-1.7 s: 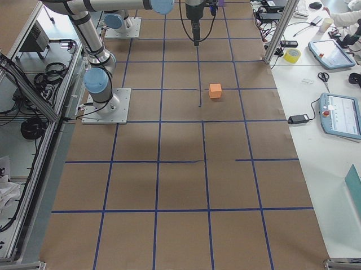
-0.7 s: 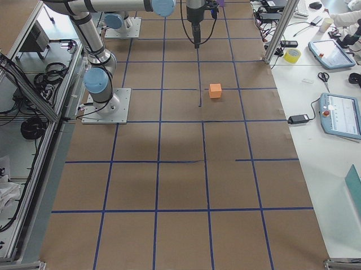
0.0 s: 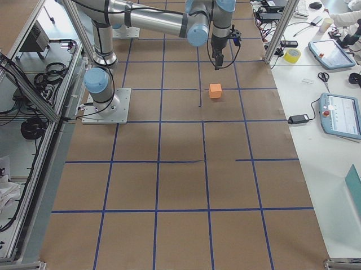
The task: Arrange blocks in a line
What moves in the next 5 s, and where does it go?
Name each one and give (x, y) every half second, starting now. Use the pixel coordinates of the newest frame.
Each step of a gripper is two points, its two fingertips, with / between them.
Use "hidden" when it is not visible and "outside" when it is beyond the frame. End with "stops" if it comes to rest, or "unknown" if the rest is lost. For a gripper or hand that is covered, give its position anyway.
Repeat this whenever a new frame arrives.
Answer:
orange block: (215, 91) (215, 91) (215, 91) (215, 91) (214, 82) (213, 70) (212, 57) (210, 55) stops
robot's right gripper: (214, 58)/(216, 70) (222, 76)/(225, 87) (219, 82)/(221, 93) (215, 85)/(216, 96) (215, 88)/(216, 95) (217, 80)/(217, 86) (214, 56)/(213, 61) (209, 52)/(209, 57) (208, 53)/(208, 58) (208, 51)/(207, 58) (209, 44)/(209, 53)

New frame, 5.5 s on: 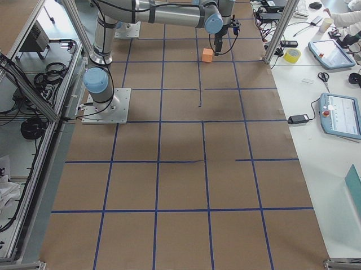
robot's left gripper: (201, 0)/(203, 7) (209, 24)/(211, 32) (212, 43)/(213, 50) (210, 51)/(210, 59) (209, 52)/(209, 60) (209, 52)/(210, 57) (212, 33)/(214, 38) (209, 8)/(211, 12) outside/(212, 0) outside outside
robot's right gripper: (216, 46)/(216, 56) (218, 49)/(219, 60) (219, 50)/(219, 60) (216, 49)/(215, 60) (211, 45)/(210, 57) (211, 44)/(210, 56) (209, 41)/(209, 53) stops

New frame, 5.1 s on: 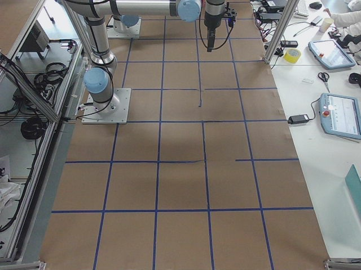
robot's left gripper: outside outside outside outside (212, 0)/(212, 4) stops

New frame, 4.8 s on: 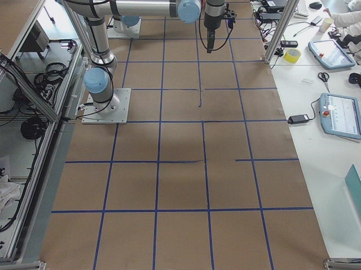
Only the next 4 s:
robot's left gripper: (212, 2)/(212, 5) (212, 2)/(212, 6) outside/(212, 2) outside outside outside outside outside outside

